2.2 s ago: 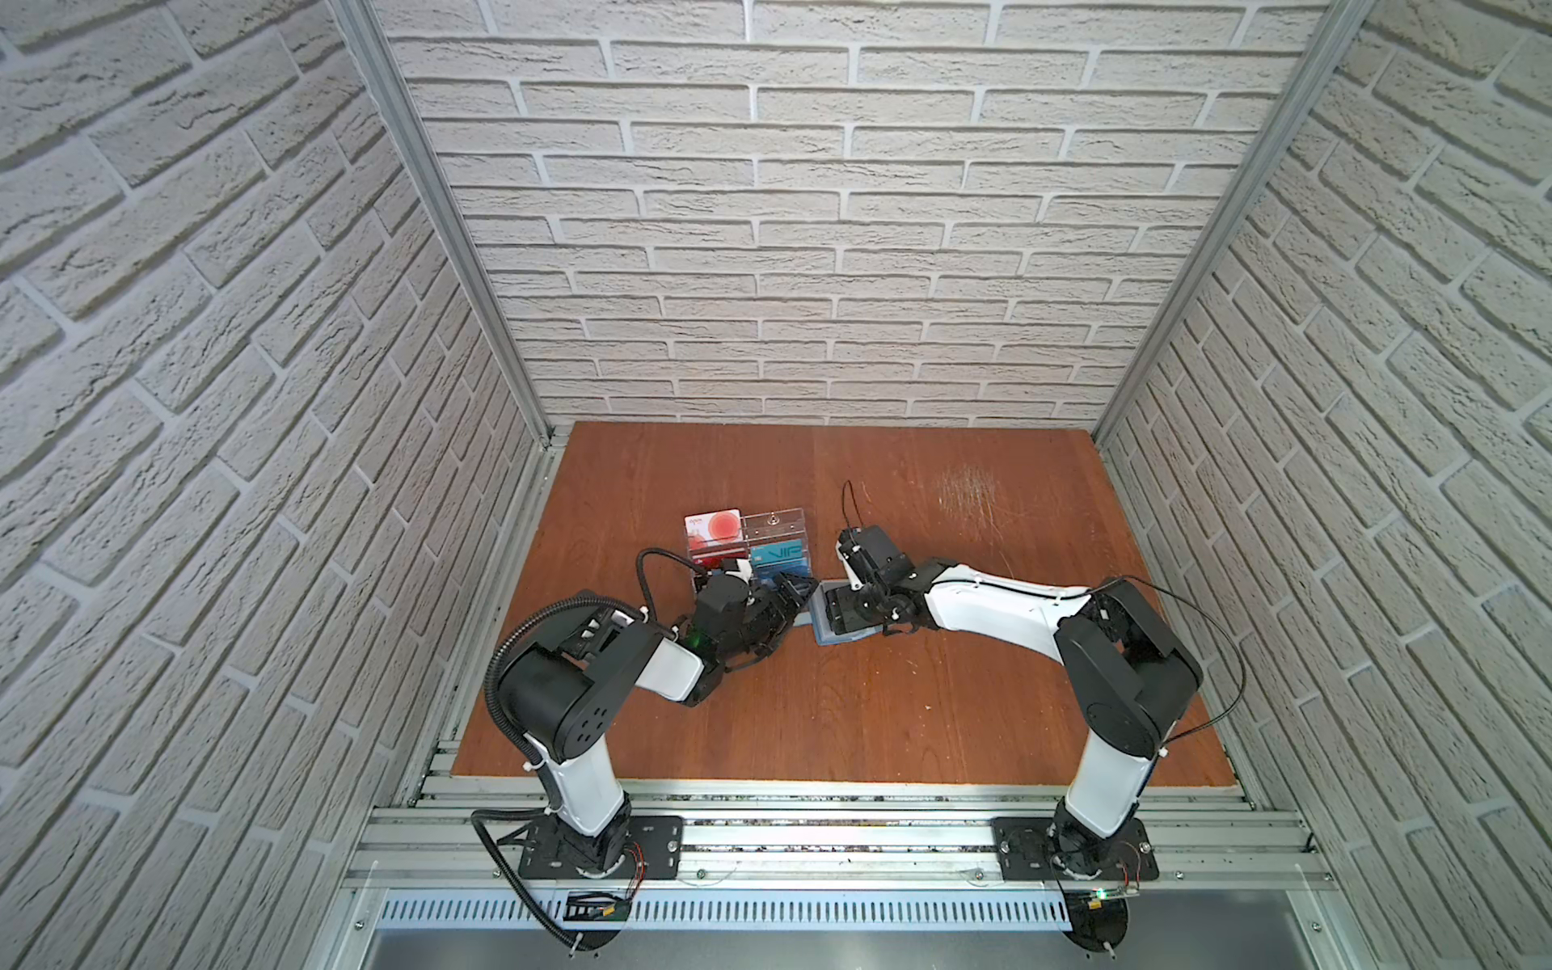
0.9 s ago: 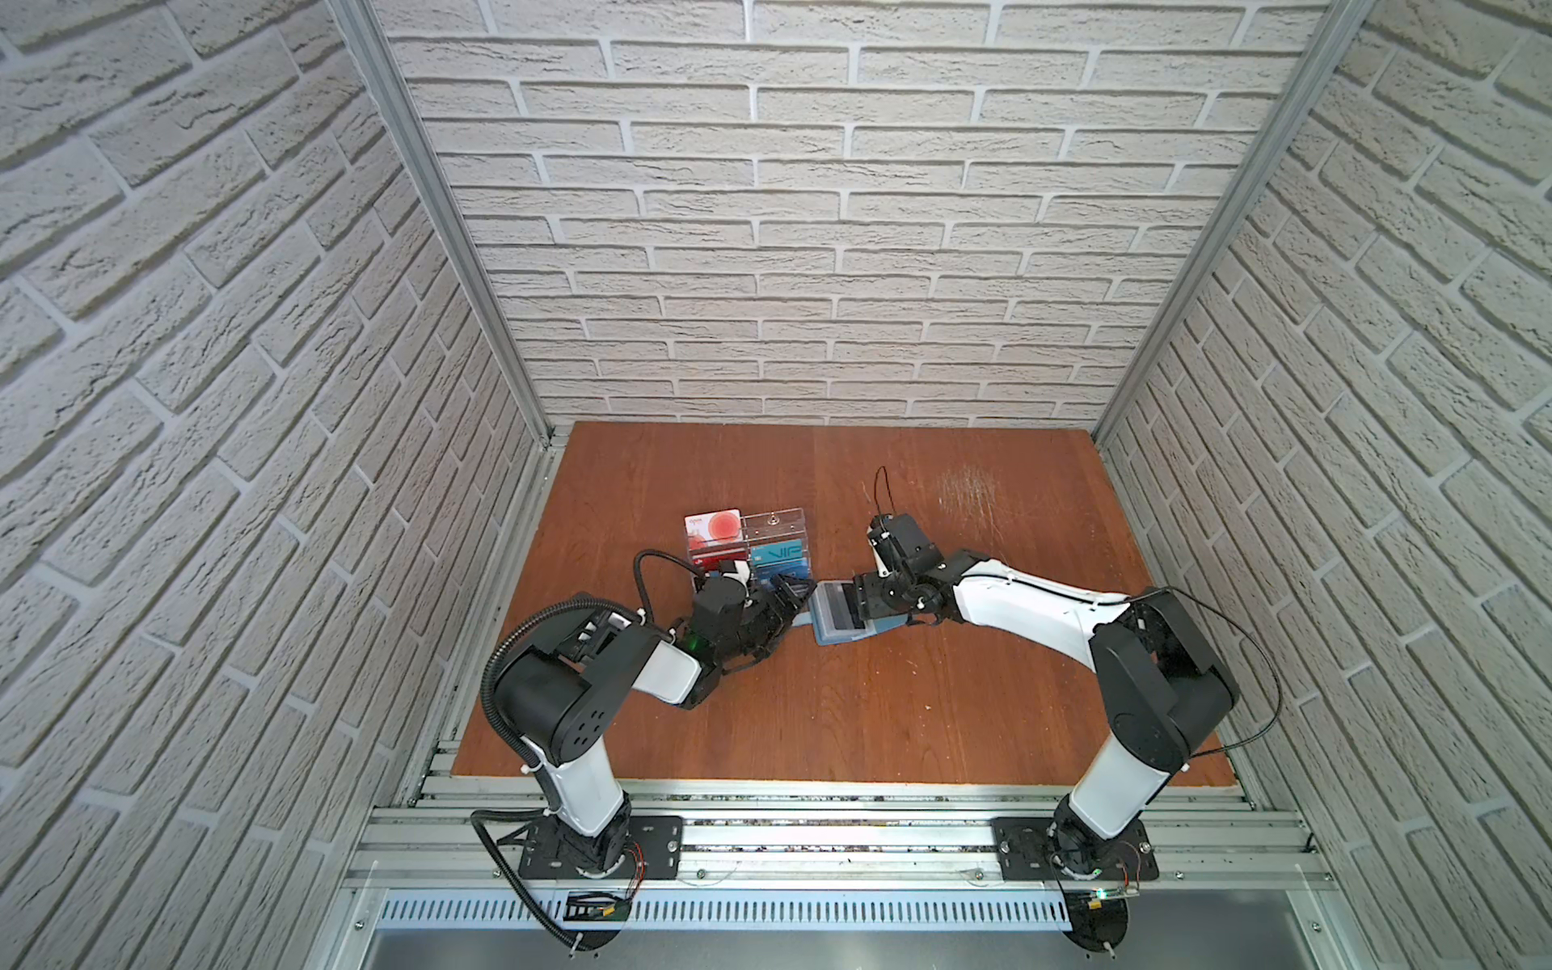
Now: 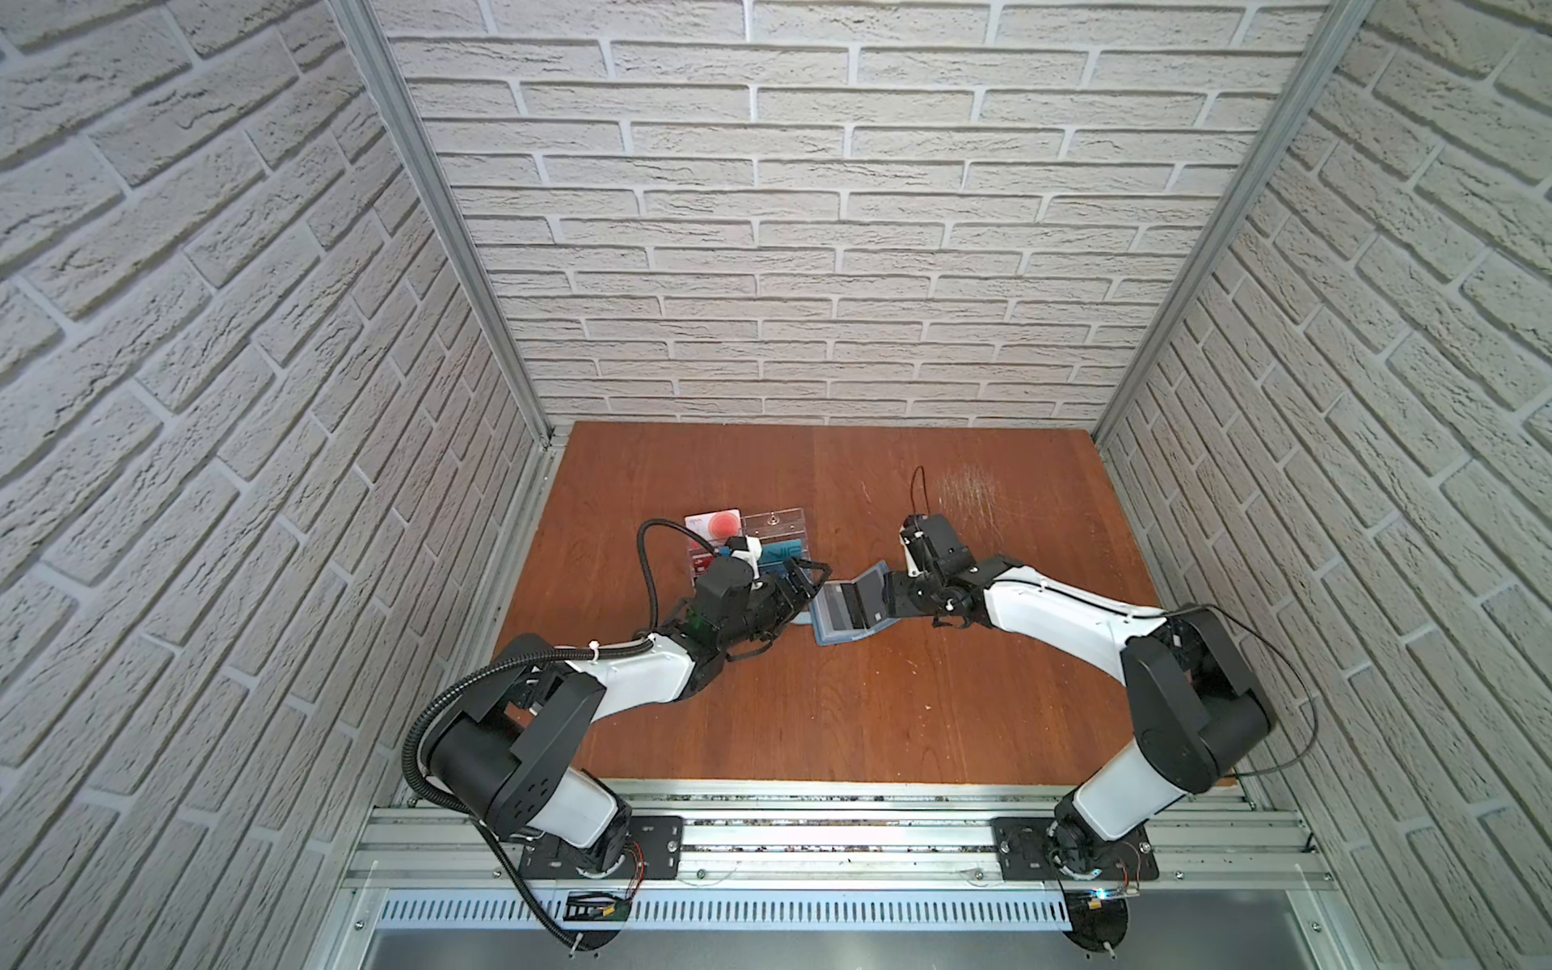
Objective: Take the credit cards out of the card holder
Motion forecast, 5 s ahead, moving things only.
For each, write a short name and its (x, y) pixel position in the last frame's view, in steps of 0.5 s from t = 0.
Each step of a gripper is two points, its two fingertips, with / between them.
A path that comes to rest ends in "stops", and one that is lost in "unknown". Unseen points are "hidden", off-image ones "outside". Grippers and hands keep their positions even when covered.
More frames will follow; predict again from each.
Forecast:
robot's right gripper: (884, 590)/(917, 589) (852, 587)/(881, 581) (844, 607)/(871, 604) (847, 605)/(874, 605) (839, 603)/(864, 605) (836, 603)/(858, 607) (838, 604)/(858, 608) (839, 603)/(858, 606) (836, 602)/(853, 605) (832, 596)/(845, 600) (827, 595)/(835, 598)

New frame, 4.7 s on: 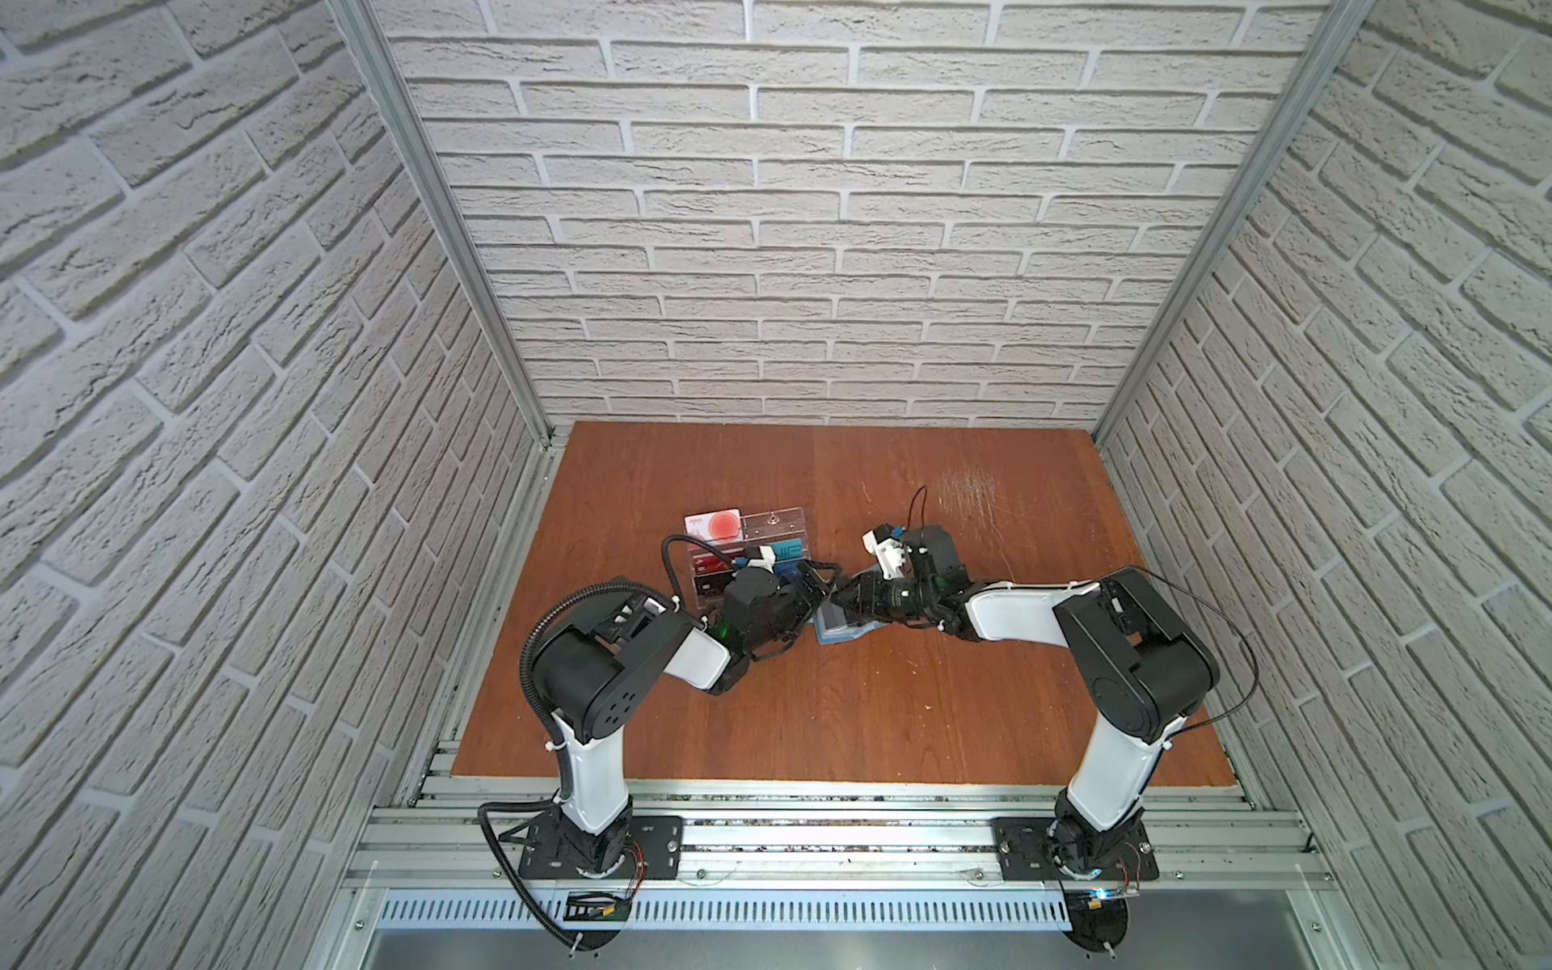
robot's left gripper: (820, 604)/(841, 570) (819, 604)/(840, 570) (819, 604)/(840, 570) (819, 605)/(839, 571) (817, 607)/(837, 573) (817, 607)/(837, 573) (816, 607)/(836, 574) (816, 608)/(836, 574) (813, 611)/(835, 577) (805, 613)/(832, 580) (790, 592)/(826, 566)
robot's right gripper: (829, 596)/(840, 600) (826, 596)/(833, 598) (831, 599)/(836, 600) (838, 598)/(841, 599) (843, 597)/(845, 598) (850, 596)/(851, 596) (855, 591)/(855, 591) (861, 589)/(862, 589) (868, 585)/(868, 585) (871, 582)/(872, 583) (880, 575)/(880, 575)

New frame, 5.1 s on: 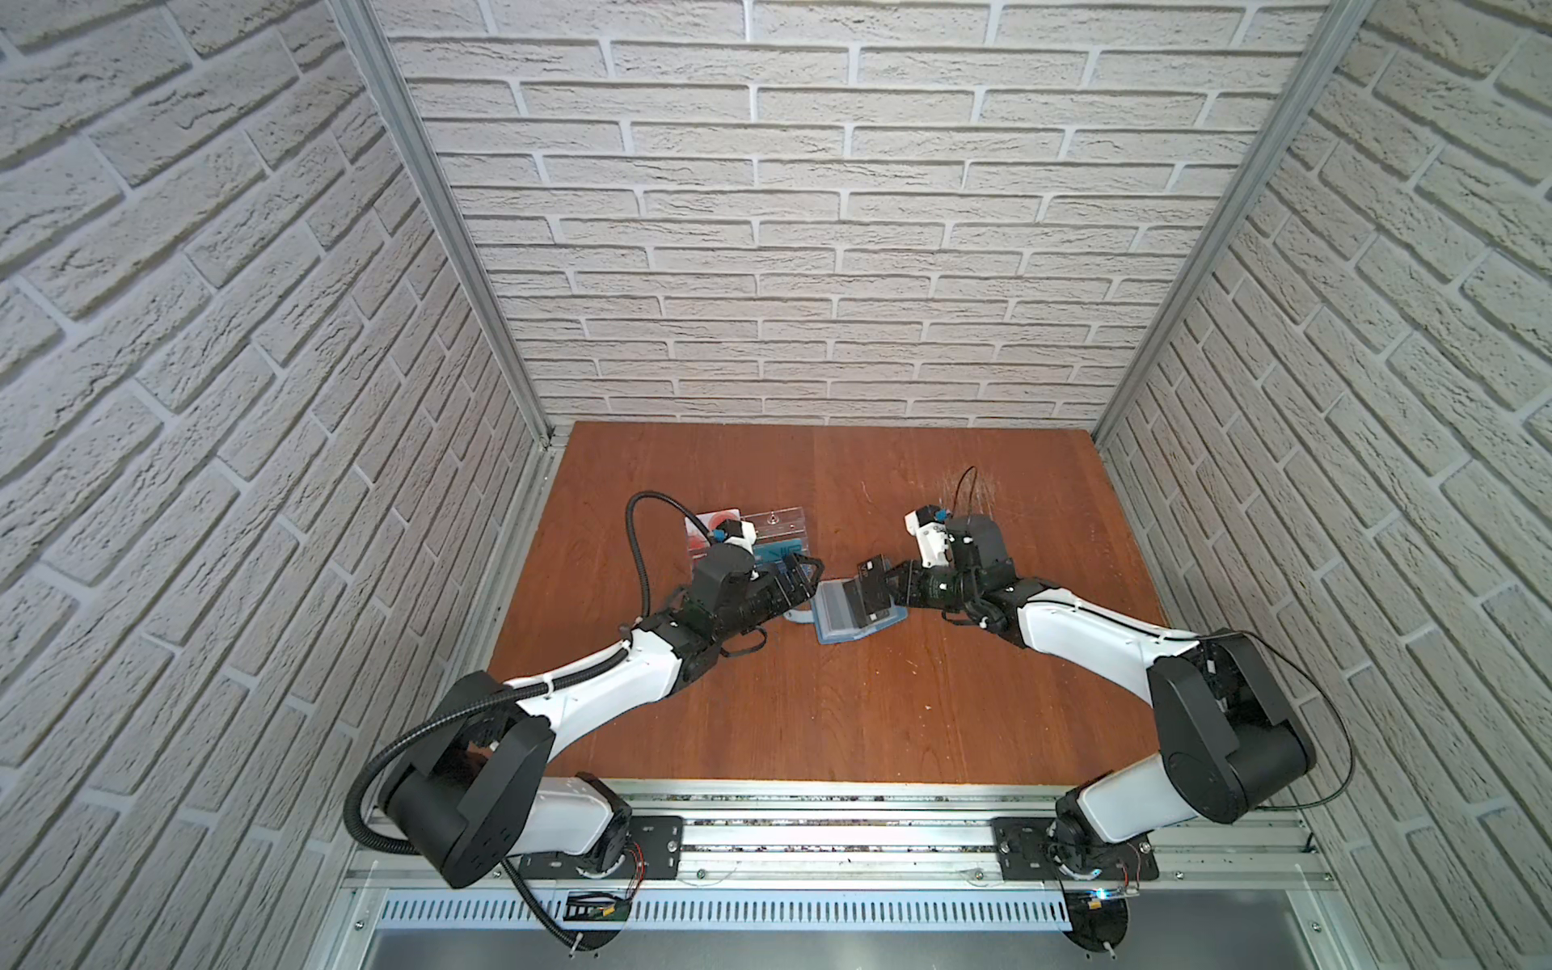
black credit card: (875, 584) (819, 574) (766, 567) (730, 575) stops
robot's left gripper: (783, 589)/(820, 564) (735, 597)/(768, 567) (696, 622)/(718, 584) (687, 632)/(700, 590) stops
robot's right gripper: (876, 577)/(877, 577) (821, 546)/(822, 546) (766, 563)/(767, 562) (732, 571)/(732, 570) (727, 572)/(726, 571) (721, 570)/(721, 570) (722, 573)/(722, 572) (722, 568)/(721, 565) (723, 572)/(722, 563) (727, 563)/(727, 549) (759, 553)/(781, 494)

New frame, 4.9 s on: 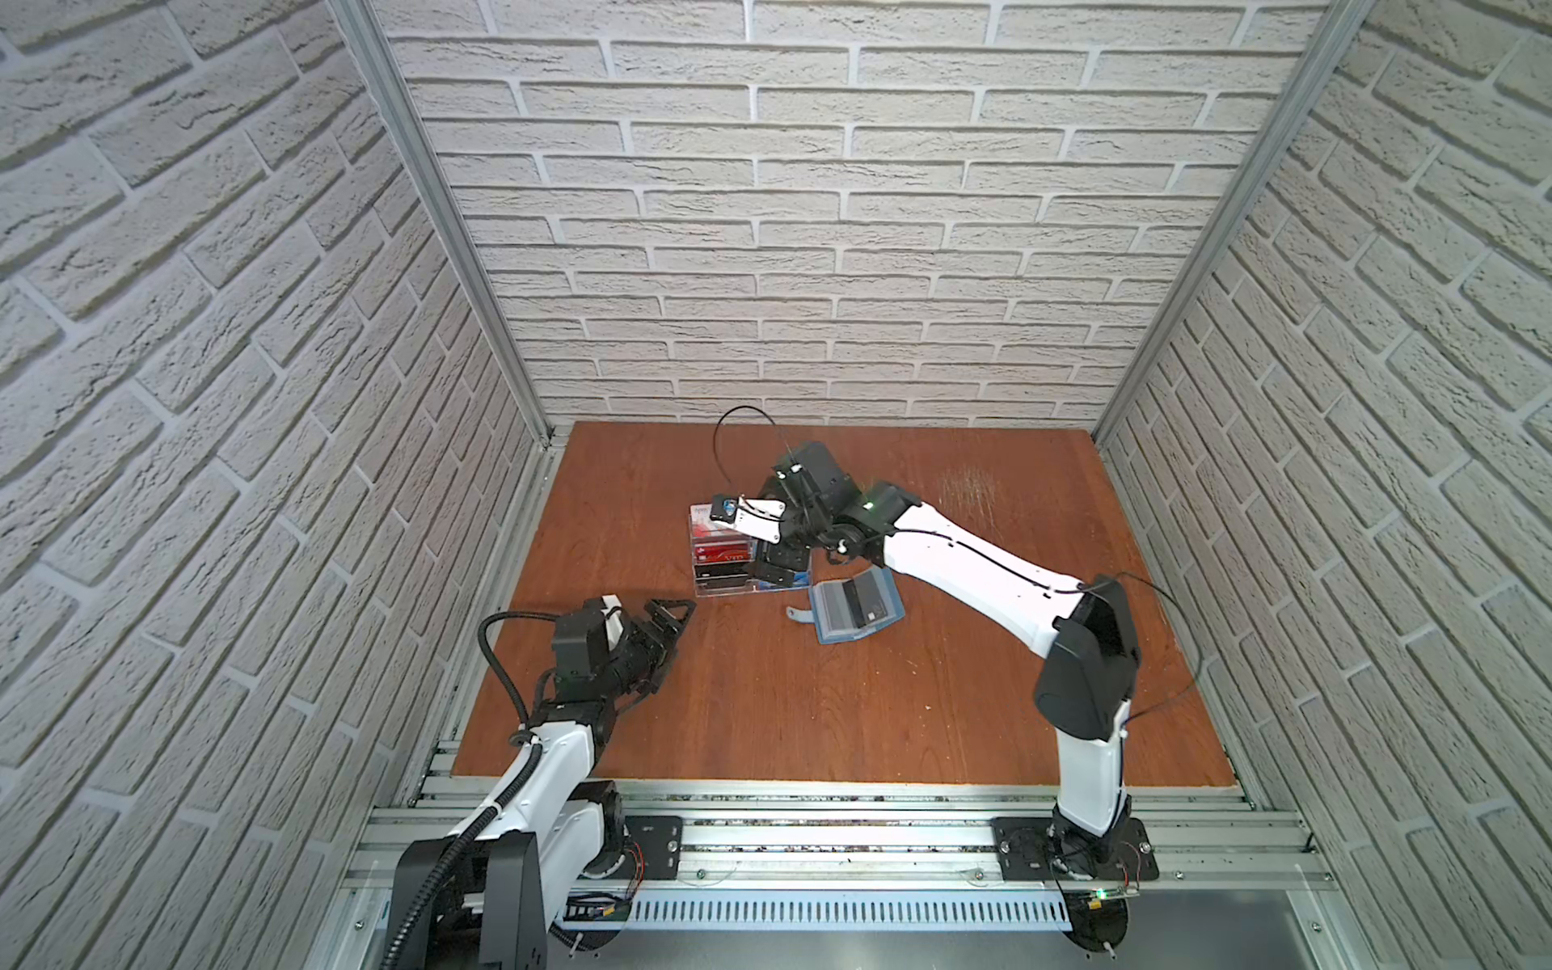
robot's left gripper: (679, 649)/(693, 606) (719, 606)/(740, 566) (729, 586)/(754, 549) (722, 575)/(750, 538) (716, 581)/(748, 545) (726, 575)/(760, 542) (763, 579)/(800, 552) (818, 574)/(850, 545) (847, 585)/(877, 554) stops
robot's right gripper: (745, 561)/(756, 501) (833, 547)/(880, 512) (851, 555)/(903, 539) (848, 555)/(899, 542) (861, 554)/(916, 547) (863, 562)/(917, 555) (875, 559)/(926, 557) (875, 586)/(910, 585) (885, 590)/(908, 592) stops

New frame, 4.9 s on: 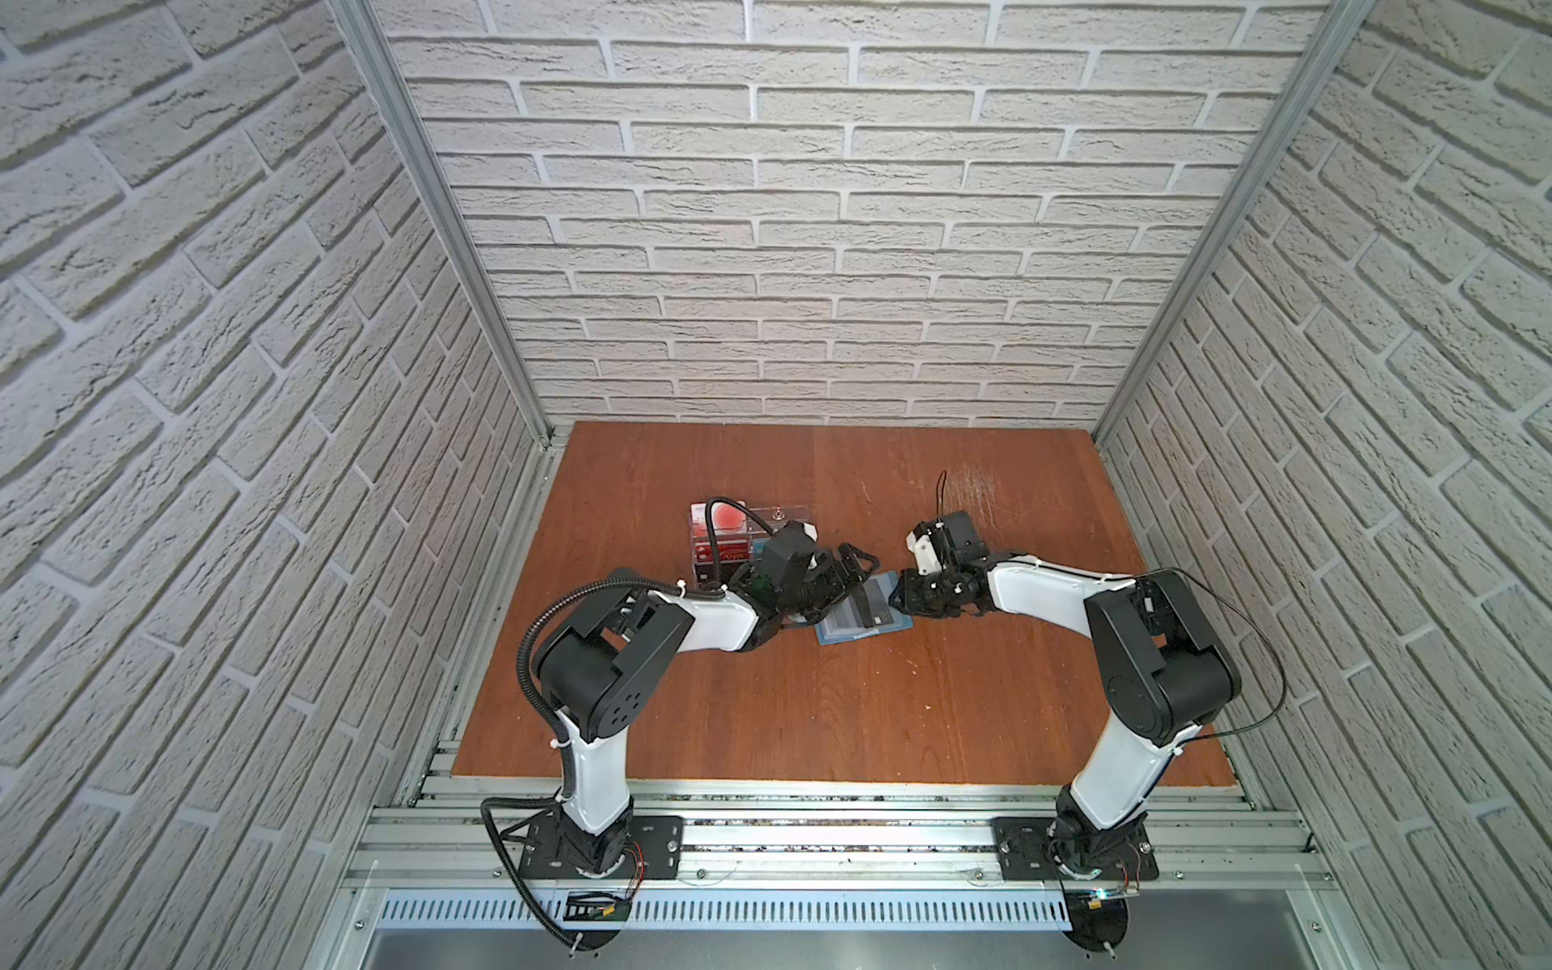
blue-grey card holder: (861, 609) (858, 609) (851, 609) (843, 612) (835, 615) (827, 618) (822, 621) (822, 621) (814, 624) (801, 630) (785, 636)
robot's left gripper: (849, 594)/(880, 564) (853, 598)/(883, 567) (850, 602)/(883, 569) (848, 605)/(881, 572) (846, 606)/(879, 572) (837, 606)/(870, 572) (828, 610)/(863, 578) (823, 612)/(861, 582) (823, 614)/(862, 583) (816, 618)/(854, 586) (791, 629)/(828, 595)
robot's right gripper: (888, 598)/(901, 600) (889, 599)/(898, 601) (886, 598)/(891, 599) (876, 596)/(879, 597) (865, 596)/(872, 599) (863, 598)/(864, 599) (862, 600)/(863, 600) (862, 600)/(862, 600) (860, 597)/(860, 597) (853, 594)/(858, 597) (846, 603)/(853, 607)

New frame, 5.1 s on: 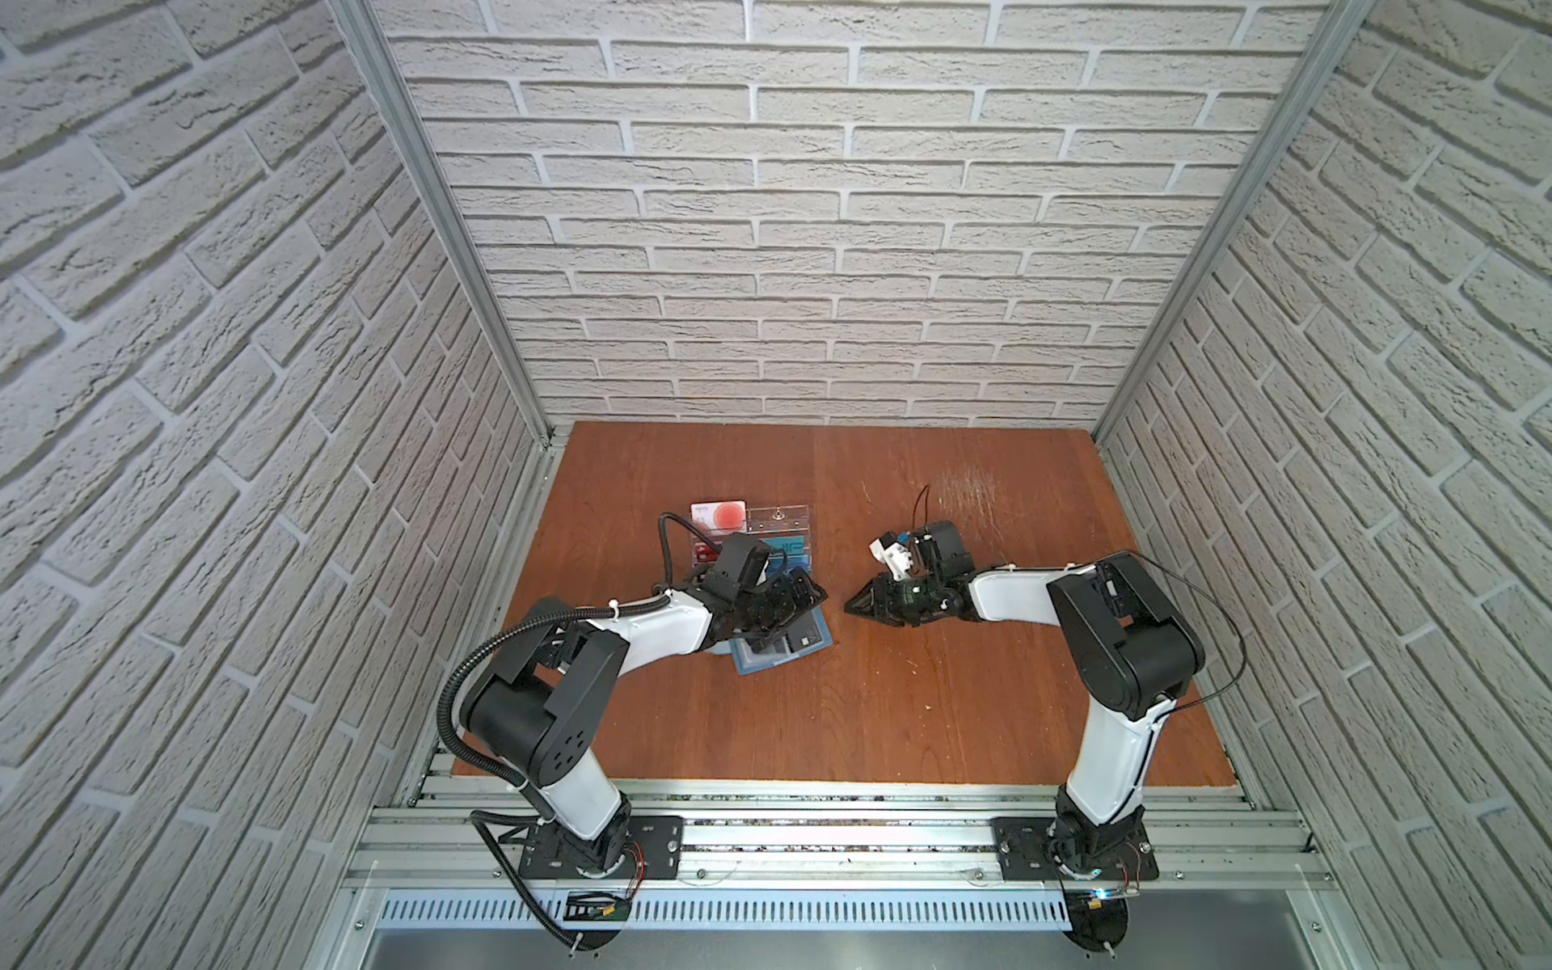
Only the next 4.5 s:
robot's left gripper: (787, 629)/(824, 595) (773, 626)/(811, 591) (755, 638)/(791, 601) (753, 632)/(788, 596) (751, 626)/(785, 591) (748, 621)/(781, 586) (756, 620)/(789, 584) (777, 622)/(810, 586) (786, 615)/(819, 580) (797, 610)/(823, 583)
robot's right gripper: (844, 606)/(851, 609) (824, 603)/(836, 608) (803, 609)/(814, 612) (803, 607)/(816, 610) (798, 603)/(811, 605) (792, 617)/(795, 617) (801, 612)/(802, 612) (807, 606)/(807, 606) (811, 598)/(812, 598) (815, 593)/(816, 594)

